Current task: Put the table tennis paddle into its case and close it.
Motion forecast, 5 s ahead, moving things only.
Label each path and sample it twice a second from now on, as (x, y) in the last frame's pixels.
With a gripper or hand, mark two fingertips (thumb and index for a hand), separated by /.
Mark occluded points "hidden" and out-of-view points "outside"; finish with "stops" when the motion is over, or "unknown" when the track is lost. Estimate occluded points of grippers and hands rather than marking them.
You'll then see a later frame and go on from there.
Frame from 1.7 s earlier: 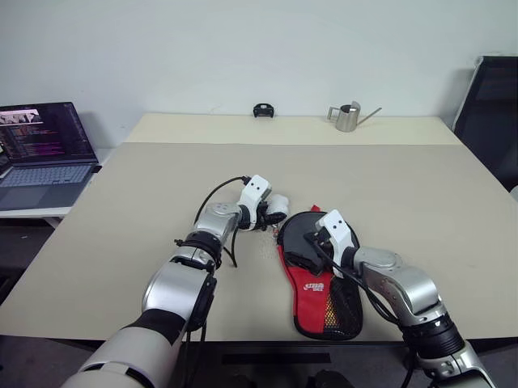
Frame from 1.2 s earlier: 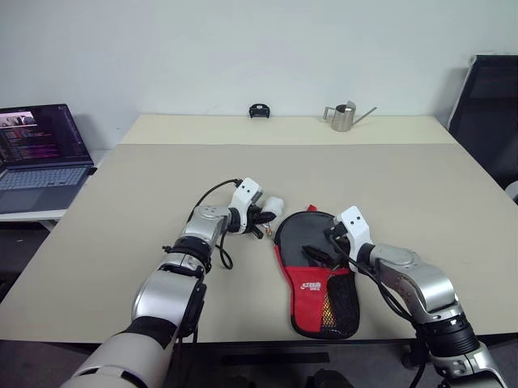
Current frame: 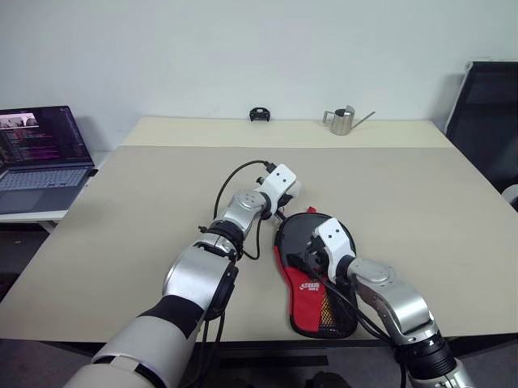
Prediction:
white plush zipper charm: (291, 190) hidden hidden (324, 207) (315, 208) (291, 199) (298, 198) (299, 197) stops
red and black paddle case: (317, 273) (320, 274) (321, 275) (319, 275) (318, 276) (319, 276) (322, 276) stops
white VR controller: hidden hidden (55, 186) (40, 227) (3, 209) hidden hidden hidden hidden hidden hidden
left gripper: (292, 188)/(297, 196) (303, 187)/(308, 196) (314, 190)/(319, 199) (327, 204)/(332, 213) (317, 201)/(322, 210) (290, 188)/(300, 196) (288, 200)/(301, 215) (304, 219)/(315, 238) (321, 238)/(329, 261) stops
right gripper: (291, 254)/(287, 258) (294, 260)/(290, 264) (296, 264)/(291, 268) (295, 264)/(290, 268) (293, 261)/(289, 265) (295, 254)/(291, 259) (317, 241)/(309, 247) (345, 222)/(330, 232) (373, 203)/(350, 217) (331, 182)/(313, 192) (301, 185)/(292, 193)
human hand: outside outside (66, 153)/(75, 195) (64, 197)/(81, 223) (12, 176)/(41, 207) outside outside outside outside outside outside

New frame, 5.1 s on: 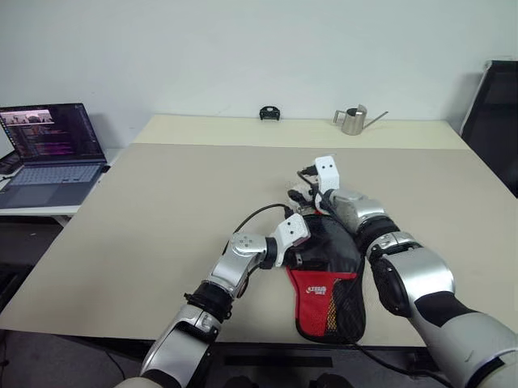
white plush zipper charm: (300, 195) (297, 194) (303, 192) (336, 189) (372, 210) (403, 249) (397, 317) (384, 363) (355, 363) (326, 362) (338, 362)
red and black paddle case: (325, 276) (324, 276) (325, 276) (327, 276) (333, 278) (336, 280) stops
left gripper: (321, 240)/(329, 264) (320, 242)/(327, 264) (326, 242)/(333, 264) (329, 242)/(337, 265) (334, 243)/(342, 266) (338, 244)/(346, 269) (340, 245)/(349, 272) (342, 247)/(351, 274) (343, 248)/(351, 274) (342, 246)/(350, 273) (320, 233)/(328, 259)
right gripper: (295, 186)/(287, 193) (293, 192)/(288, 200) (300, 188)/(295, 196) (332, 188)/(327, 197) (371, 206)/(365, 215) (408, 244)/(402, 253) (406, 312)/(399, 324) (393, 358)/(386, 376) (370, 348)/(362, 371) (372, 297)/(362, 325) (387, 232)/(378, 249)

